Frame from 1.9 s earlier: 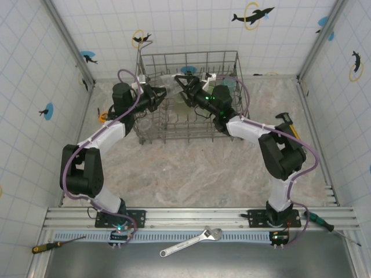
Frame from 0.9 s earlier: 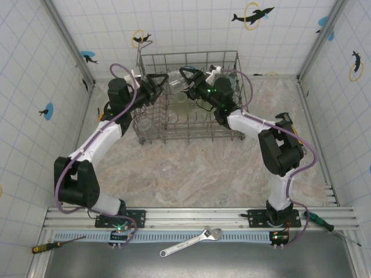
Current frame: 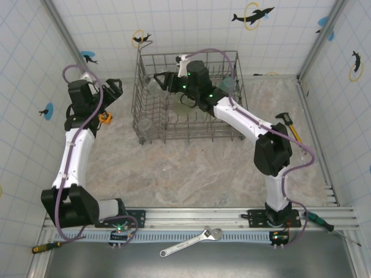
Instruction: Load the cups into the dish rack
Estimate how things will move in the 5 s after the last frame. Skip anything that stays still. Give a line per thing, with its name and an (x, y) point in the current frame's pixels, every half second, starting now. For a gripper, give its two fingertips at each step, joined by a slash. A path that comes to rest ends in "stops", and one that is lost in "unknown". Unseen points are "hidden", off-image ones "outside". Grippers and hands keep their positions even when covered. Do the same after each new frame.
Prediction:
clear plastic cup: (159, 84) (163, 92) (155, 98) (151, 100) (148, 100) (148, 101) (149, 106) (149, 108) stops
robot's left gripper: (106, 94)/(120, 81) (100, 118)/(111, 104) (102, 116)/(113, 103) stops
robot's right gripper: (156, 75)/(168, 75) (156, 94)/(167, 88) (148, 100)/(159, 92) (143, 102)/(153, 94) (140, 101)/(149, 92) (141, 102)/(150, 94) (142, 108)/(151, 100) (143, 109)/(152, 101) (141, 109)/(153, 99) (141, 102)/(156, 92) (154, 90)/(172, 81)

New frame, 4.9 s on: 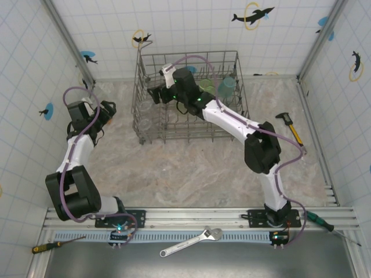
clear plastic cup: (307, 159) hidden hidden hidden hidden hidden hidden hidden hidden hidden (246, 86)
robot's left gripper: (103, 117)/(114, 104) (103, 117)/(114, 103) (101, 118)/(112, 104) (99, 118)/(110, 104) (96, 118)/(107, 104) (96, 118)/(108, 104) (96, 118)/(108, 104) (96, 117)/(108, 103) (94, 116)/(106, 101) (102, 109)/(112, 95) (117, 100)/(126, 86)
robot's right gripper: (149, 90)/(166, 80) (182, 97)/(204, 91) (229, 96)/(251, 103) (276, 113)/(295, 128) (295, 130)/(311, 146) (301, 139)/(312, 154) (295, 145)/(303, 154) (292, 149)/(294, 151) (278, 138)/(280, 140) (268, 108)/(270, 110) (242, 81)/(243, 82)

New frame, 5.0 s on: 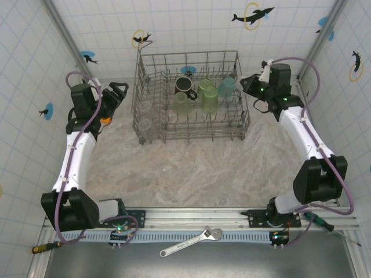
clear plastic cup: (246, 86) (220, 85) (201, 86) (191, 87) (186, 87) (183, 86) (182, 86) (180, 82) (162, 67) (152, 81) (151, 86)
robot's left gripper: (117, 100)/(127, 85) (127, 84)/(135, 70) (157, 85)/(165, 71) (170, 87)/(176, 73) (173, 89)/(179, 74) (175, 86)/(178, 76) (175, 85)/(178, 75) (173, 83)/(176, 73) (148, 63)/(159, 55) (141, 73)/(154, 69) (142, 77)/(156, 76)
robot's right gripper: (241, 81)/(243, 82) (212, 82)/(213, 83) (197, 82)/(197, 83) (188, 86)/(188, 87) (183, 81)/(183, 81) (180, 82)/(180, 83) (180, 82)/(180, 83) (185, 80)/(185, 84) (203, 80)/(205, 85) (211, 95)/(217, 100) (219, 102)/(226, 107)

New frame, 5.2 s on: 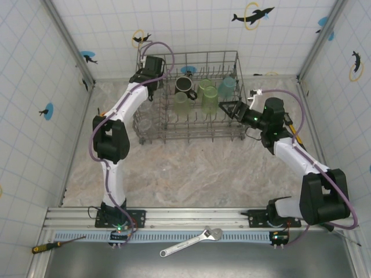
robot's left gripper: (143, 80)/(156, 79) (143, 84)/(157, 83) (144, 86)/(158, 86) (144, 86)/(162, 84) (139, 74)/(159, 69) (135, 65)/(156, 58) (114, 82)/(135, 72) (93, 109)/(112, 97) (92, 144)/(109, 132) (92, 155)/(107, 141) (90, 160)/(106, 147)
robot's right gripper: (220, 104)/(228, 108) (222, 104)/(231, 109) (224, 105)/(233, 110) (226, 106)/(235, 112) (227, 105)/(236, 111) (232, 107)/(242, 113) (244, 112)/(256, 120) (266, 117)/(282, 128) (276, 130)/(293, 144) (276, 141)/(294, 152) (278, 142)/(297, 154)

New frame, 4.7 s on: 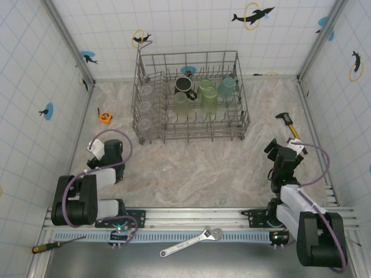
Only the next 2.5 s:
robot's left gripper: (90, 159)/(105, 145) (93, 158)/(110, 146) (100, 149)/(118, 141) (103, 146)/(122, 139) stops
robot's right gripper: (275, 139)/(294, 150) (284, 136)/(302, 149) (282, 130)/(301, 143) (268, 129)/(289, 136) (265, 137)/(286, 142) (264, 140)/(285, 145)

